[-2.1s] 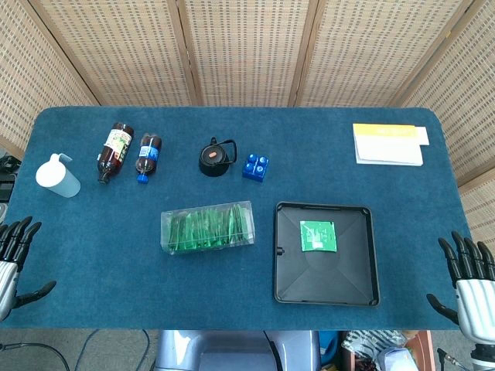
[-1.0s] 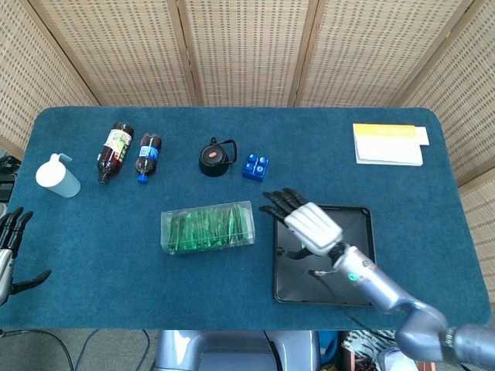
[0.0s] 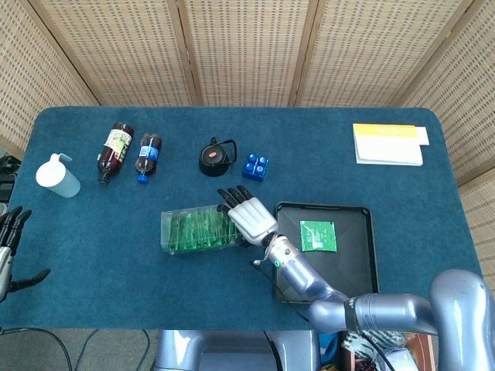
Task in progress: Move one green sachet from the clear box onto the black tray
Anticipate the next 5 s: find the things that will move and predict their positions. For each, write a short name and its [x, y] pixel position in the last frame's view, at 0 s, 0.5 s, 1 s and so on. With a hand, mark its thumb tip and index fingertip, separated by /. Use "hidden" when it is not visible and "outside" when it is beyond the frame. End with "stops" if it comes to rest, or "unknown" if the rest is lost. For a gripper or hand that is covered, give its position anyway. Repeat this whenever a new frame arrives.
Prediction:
clear plastic box with hinged lid: [207, 227] [209, 229] [209, 230] [208, 223] [207, 220] [209, 215] stops
left robot hand: [49, 270]/[31, 211] [48, 269]/[30, 210] [46, 268]/[26, 209] [45, 267]/[25, 207] [45, 267]/[26, 207] [46, 266]/[26, 207] [48, 267]/[30, 208] [53, 269]/[37, 210] stops
right robot hand: [237, 242]/[217, 209] [235, 235]/[221, 211] [231, 222]/[221, 203] [230, 202]/[221, 180] [226, 194]/[217, 149] [223, 189]/[218, 142] [224, 197]/[215, 159] [232, 216]/[220, 200] [234, 232]/[224, 218] [232, 233]/[220, 214] [229, 233]/[217, 215]

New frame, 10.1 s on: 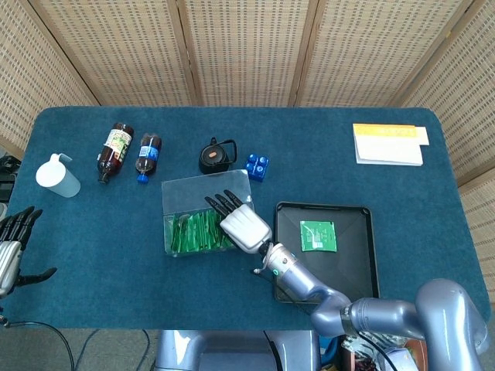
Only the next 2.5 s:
green sachet: [227, 228] [232, 222] [272, 217] [315, 241] [322, 258] [325, 275]
right robot hand: [226, 231]/[218, 223] [236, 226]/[225, 211] [277, 222]/[267, 208] [325, 249]/[316, 231] [338, 261]/[324, 229] [357, 267]/[343, 215]

